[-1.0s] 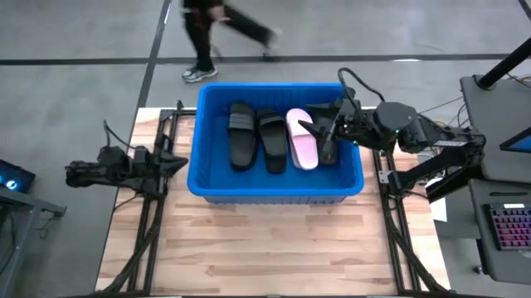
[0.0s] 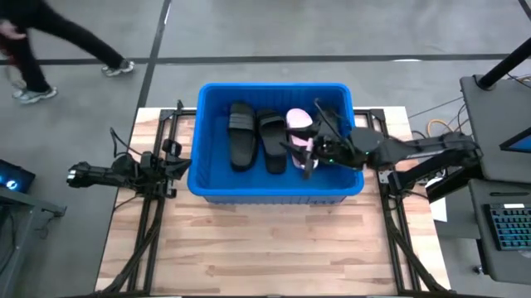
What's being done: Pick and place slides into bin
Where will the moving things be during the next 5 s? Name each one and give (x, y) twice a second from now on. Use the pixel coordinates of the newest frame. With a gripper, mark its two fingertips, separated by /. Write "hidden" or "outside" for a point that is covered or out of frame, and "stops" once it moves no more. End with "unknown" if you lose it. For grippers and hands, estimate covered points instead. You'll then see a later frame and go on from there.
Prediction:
robot's left gripper: (193, 162)/(193, 162) (195, 162)/(195, 162) (196, 158)/(196, 158) (199, 159)/(199, 159) (202, 165)/(202, 165) (205, 172)/(205, 172) stops
robot's right gripper: (282, 140)/(285, 129) (307, 143)/(308, 141) (344, 143)/(344, 143) (349, 154)/(349, 154) (345, 165)/(345, 165) stops

